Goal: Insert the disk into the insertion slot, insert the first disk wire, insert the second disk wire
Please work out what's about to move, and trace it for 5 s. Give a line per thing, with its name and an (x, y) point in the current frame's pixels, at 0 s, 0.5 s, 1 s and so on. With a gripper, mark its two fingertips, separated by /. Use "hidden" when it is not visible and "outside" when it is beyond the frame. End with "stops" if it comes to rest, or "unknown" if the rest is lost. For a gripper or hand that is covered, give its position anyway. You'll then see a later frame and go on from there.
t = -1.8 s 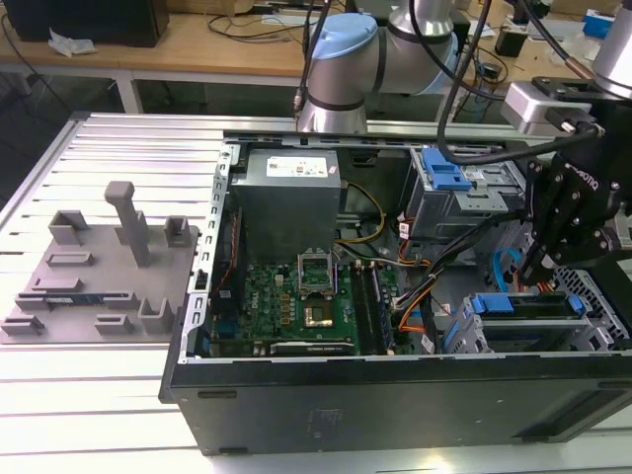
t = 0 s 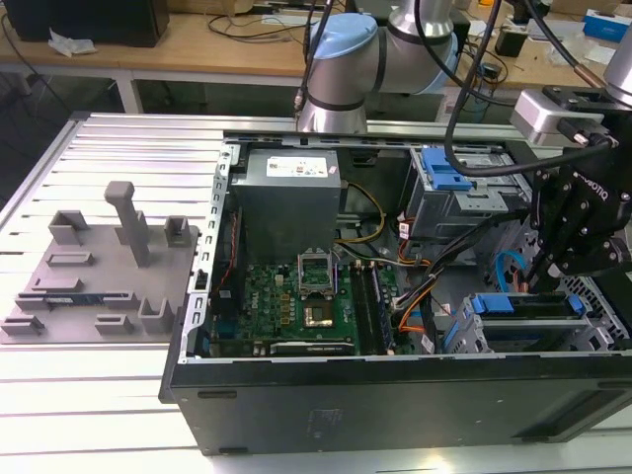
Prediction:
black SATA power connector with colored wires: (537, 294) (538, 295) (538, 296) (538, 297) (537, 297) (538, 298) (537, 300) (536, 302) (535, 304) stops
gripper: (539, 280)/(542, 285) (539, 281)/(542, 286) (539, 282)/(542, 287) (539, 282)/(542, 287) (539, 283)/(542, 288) (540, 284)/(543, 289) (539, 285)/(542, 290) (538, 286)/(541, 291) (536, 289)/(539, 293) stops

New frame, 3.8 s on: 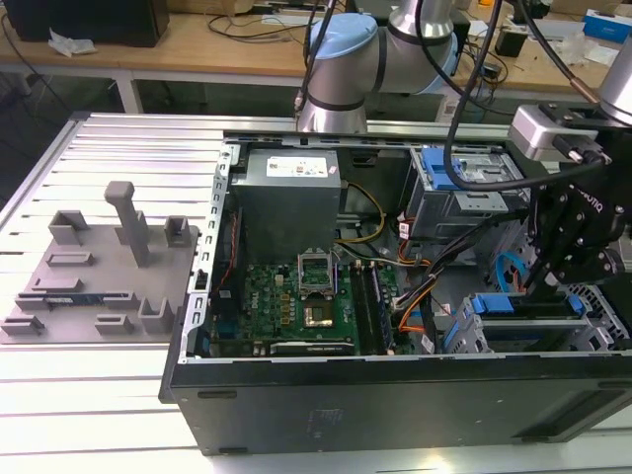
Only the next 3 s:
gripper: (537, 288)/(540, 292) (536, 290)/(538, 295) (534, 293)/(537, 297) (533, 291)/(538, 299) (529, 280)/(546, 307) (536, 261)/(558, 294) (551, 251)/(563, 267)

